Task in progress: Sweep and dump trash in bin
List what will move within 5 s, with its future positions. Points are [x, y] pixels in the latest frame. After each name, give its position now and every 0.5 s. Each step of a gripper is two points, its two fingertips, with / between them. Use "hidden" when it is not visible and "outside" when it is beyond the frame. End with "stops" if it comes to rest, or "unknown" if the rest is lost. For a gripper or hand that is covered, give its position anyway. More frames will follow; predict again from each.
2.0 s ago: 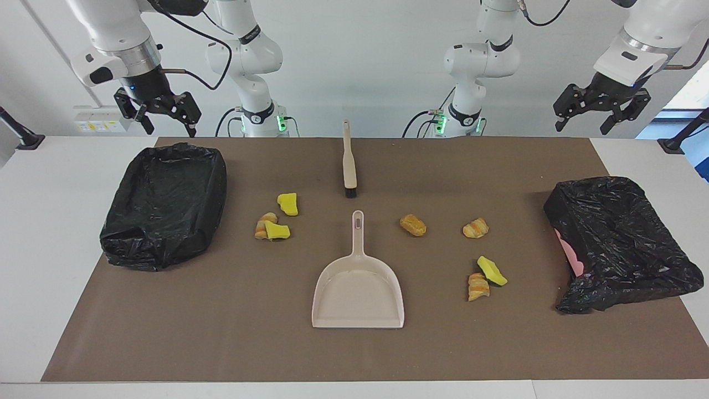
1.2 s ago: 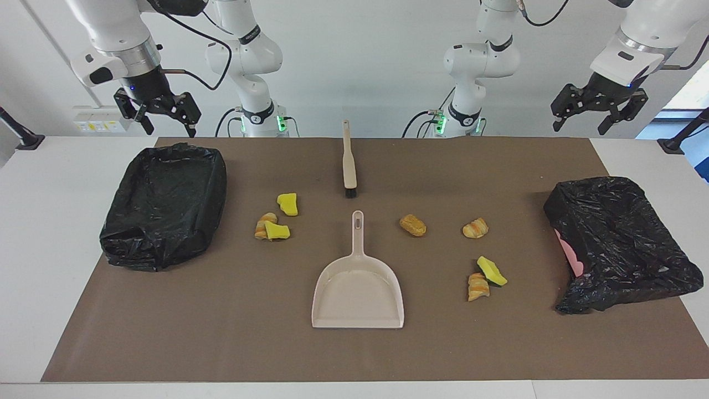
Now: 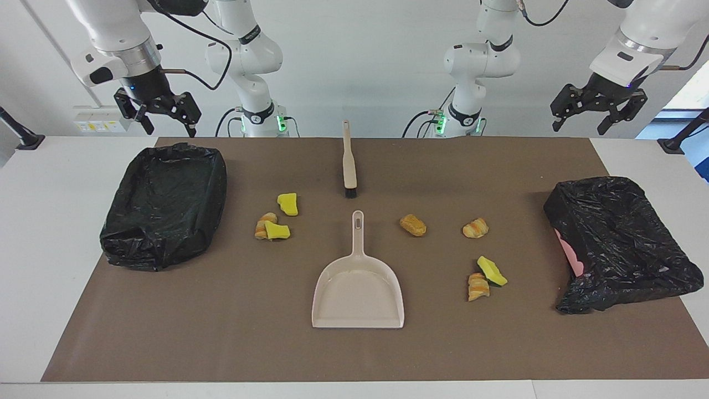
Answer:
robot's left gripper: [558, 128]/[600, 131] [557, 127]/[599, 130] [555, 127]/[597, 130] [500, 121]/[540, 128] [427, 117]/[460, 122] [370, 119]/[400, 123] [339, 129]/[366, 130] [336, 133]/[362, 134] [333, 134]/[357, 135] [341, 136]/[348, 136] [355, 145]/[362, 144]
robot's right gripper: [153, 132]/[192, 135] [153, 132]/[192, 135] [155, 140]/[197, 139] [187, 193]/[226, 187] [236, 228]/[269, 222] [254, 224]/[287, 220] [273, 223]/[306, 221] [322, 241]/[357, 241] [340, 245]/[372, 245] [347, 239]/[369, 238] [338, 243]/[349, 242]

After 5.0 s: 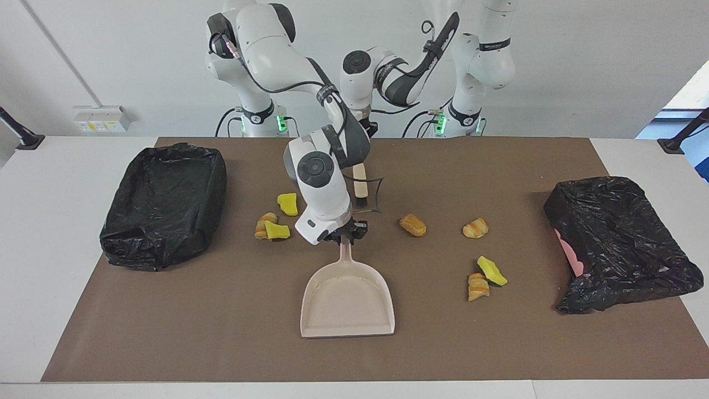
beige dustpan: [347, 293] [313, 261] [346, 227] [356, 226] [368, 226] [370, 227] [370, 227] [370, 227] [372, 228] [378, 234] [380, 238]
beige hand brush: [360, 172] [406, 193] [472, 223] [496, 228] [509, 226] [451, 218] [411, 208] [409, 212] [473, 237] [533, 259] [524, 266]
brown oval bread: [413, 225] [413, 225] [413, 225] [413, 225] [413, 225] [413, 226] [388, 236] [367, 242] [368, 243] [374, 250] [376, 254]
small croissant: [475, 228] [475, 228] [475, 228] [475, 228] [475, 228] [434, 222] [397, 227] [371, 230] [374, 231] [380, 236] [382, 241]
robot's left gripper: [358, 145]/[365, 145] [392, 160]/[400, 159] [450, 186]/[459, 185] [499, 193]/[508, 192] [487, 188]/[496, 188] [444, 179]/[452, 180] [391, 166]/[398, 168] [409, 175]/[417, 177] [478, 199]/[487, 200] [532, 217]/[541, 219] [524, 227]/[533, 229]
robot's right gripper: [336, 243]/[346, 242] [270, 214]/[280, 207] [296, 204]/[302, 195] [320, 207]/[324, 199] [325, 208]/[329, 200] [324, 208]/[328, 200] [324, 208]/[328, 201] [324, 209]/[328, 201] [326, 208]/[331, 200] [332, 212]/[337, 204] [334, 215]/[339, 207]

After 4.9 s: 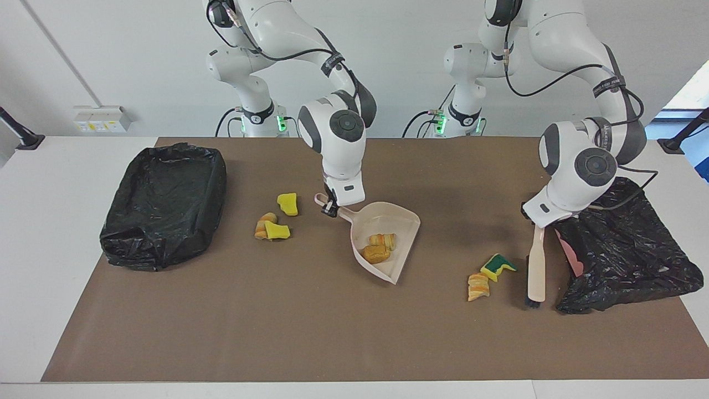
beige dustpan: [380, 238] [380, 238] [380, 238] [380, 238] [379, 238] [372, 236] [372, 236] [372, 236] [372, 236] [372, 236] [341, 236]
beige hand brush: [536, 267] [483, 262] [430, 245] [398, 227] [421, 228] [454, 212] [434, 201] [417, 194] [411, 192] [413, 188] [399, 166]
brown oval bread: [376, 254] [376, 254] [371, 246] [366, 242] [365, 244] [361, 246] [361, 246] [361, 246] [361, 246] [361, 246] [327, 245]
small croissant: [382, 241] [382, 241] [377, 234] [374, 221] [374, 225] [364, 224] [364, 224] [364, 224] [363, 224] [362, 224] [334, 222]
striped croissant: [477, 287] [448, 277] [408, 253] [381, 232] [385, 240] [385, 238] [384, 239] [383, 239] [382, 239] [381, 239] [352, 240]
yellow and green sponge piece: [497, 266] [464, 250] [435, 233] [423, 224] [423, 224] [422, 222] [408, 219] [396, 217] [389, 218] [389, 218] [362, 220]
robot's left gripper: [528, 225]/[537, 228] [496, 225]/[505, 228] [440, 208]/[447, 212] [410, 193]/[417, 197] [434, 184]/[442, 185] [444, 170]/[452, 169] [430, 162]/[438, 162] [398, 159]/[405, 160] [397, 160]/[405, 161] [399, 152]/[407, 151] [385, 131]/[393, 130]
robot's right gripper: [333, 215]/[338, 207] [335, 216]/[340, 208] [335, 216]/[340, 208] [335, 216]/[340, 208] [333, 219]/[337, 211] [325, 228]/[326, 219] [325, 228]/[326, 219] [324, 228]/[326, 219] [324, 228]/[326, 219] [324, 228]/[326, 219] [295, 224]/[299, 215]

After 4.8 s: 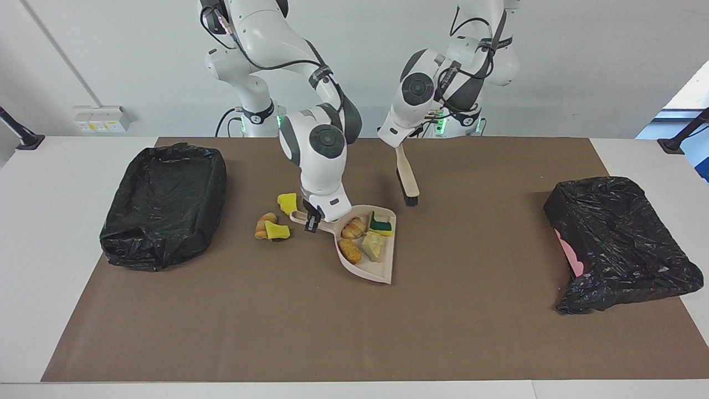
beige dustpan: [361, 242] [305, 226] [281, 223] [200, 187] [161, 178] [140, 174] [132, 157] [147, 143] [193, 160] [231, 186] [274, 218]
beige hand brush: [407, 173] [385, 154] stops
brown oval bread: [350, 250] [286, 235] [262, 230] [179, 196] [160, 191] [166, 199] [178, 208] stops
small croissant: [353, 228] [300, 212] [277, 207] [199, 173] [168, 168] [164, 173] [174, 181] [172, 183] hidden hidden [172, 183]
striped croissant: [373, 246] [315, 231] [292, 227] [211, 190] [183, 184] [181, 184] [191, 184] [187, 185] hidden hidden [187, 185]
yellow and green sponge piece: [380, 225] [329, 211] [309, 206] [231, 170] [200, 167] [193, 170] [199, 170] [198, 170] hidden hidden [198, 170]
robot's left gripper: [391, 139]/[399, 138] [376, 122]/[383, 122] [378, 124]/[385, 123] [378, 126]/[385, 125] [378, 127]/[385, 127] [375, 129]/[387, 129] [368, 150]/[394, 152] [401, 196]/[433, 199] [492, 191]/[534, 194] [545, 145]/[587, 149] [551, 143]/[594, 148]
robot's right gripper: [312, 230]/[315, 221] [254, 208]/[259, 198] [172, 175]/[179, 165] [92, 154]/[100, 145] [71, 149]/[78, 140] [81, 155]/[86, 146] [66, 136]/[71, 126] [79, 95]/[88, 88] [147, 114]/[159, 110] [217, 129]/[229, 128] [283, 172]/[294, 173]

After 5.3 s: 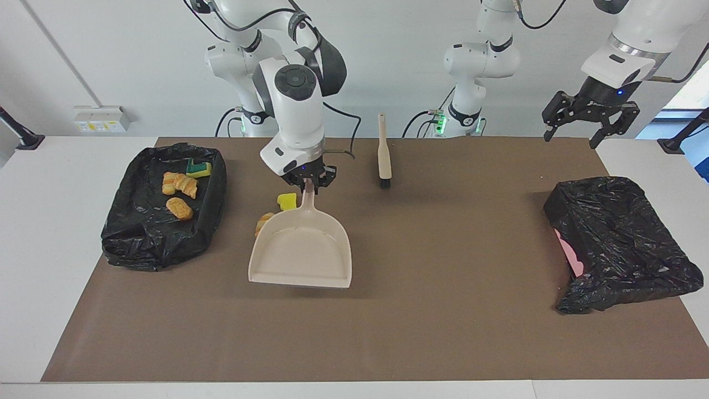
beige dustpan: [301, 244] [373, 267] [395, 271] [393, 273] stops
beige hand brush: [384, 155] hidden hidden hidden [384, 155] [384, 155] [384, 155] [384, 155] [380, 158] [347, 153] [294, 165]
robot's left gripper: [548, 138]/[591, 144] [544, 130]/[585, 137] [547, 126]/[589, 132] [548, 126]/[589, 132] [545, 130]/[588, 136] [495, 176]/[536, 184] [430, 209]/[467, 214] [386, 218]/[417, 224] [382, 219]/[412, 223] [380, 220]/[405, 224] [387, 223]/[398, 225]
robot's right gripper: [312, 198]/[323, 198] [368, 217]/[378, 217] [386, 224]/[397, 224] [381, 209]/[411, 208] [378, 171]/[408, 169] [376, 142]/[403, 138] [371, 137]/[396, 132] [373, 136]/[387, 134] [370, 137]/[377, 136] [341, 125]/[348, 124] [286, 130]/[295, 131]

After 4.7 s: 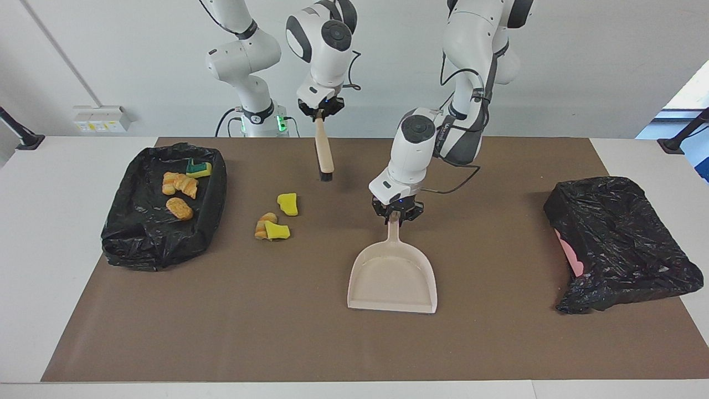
beige dustpan: [392, 273] [384, 269] [389, 243] [389, 226] [386, 209] [381, 205] stops
beige hand brush: [323, 149] [266, 180] [240, 206] [238, 214] [255, 219] [315, 211] [348, 206] [316, 178] [303, 171] [326, 179] [359, 184]
yellow sponge piece: [288, 203] [288, 203] [288, 203] [288, 203] [288, 203] [310, 195] [320, 194] [321, 194] [321, 194] [342, 196] [374, 200]
yellow sponge piece: [277, 231] [277, 231] [277, 231] [277, 231] [277, 231] [345, 222] [389, 202] [372, 199] [365, 197] [368, 197] [388, 198]
golden croissant: [266, 226] [266, 226] [266, 226] [266, 226] [268, 225] [333, 218] [373, 204] [353, 212] [343, 215] [344, 218] [356, 222]
robot's left gripper: [386, 223]/[398, 224] [392, 218]/[403, 221] [417, 196]/[426, 202] [429, 192]/[434, 200] [428, 183]/[432, 191] [425, 181]/[428, 189] [423, 182]/[426, 190] [417, 183]/[420, 191] [419, 187]/[420, 195] [423, 189]/[425, 197] [425, 191]/[426, 199]
robot's right gripper: [313, 120]/[321, 120] [265, 146]/[273, 147] [239, 174]/[248, 175] [239, 181]/[247, 182] [256, 187]/[264, 188] [315, 183]/[322, 182] [350, 176]/[357, 173] [314, 148]/[322, 146] [299, 139]/[307, 139] [320, 153]/[327, 153] [365, 161]/[372, 160]

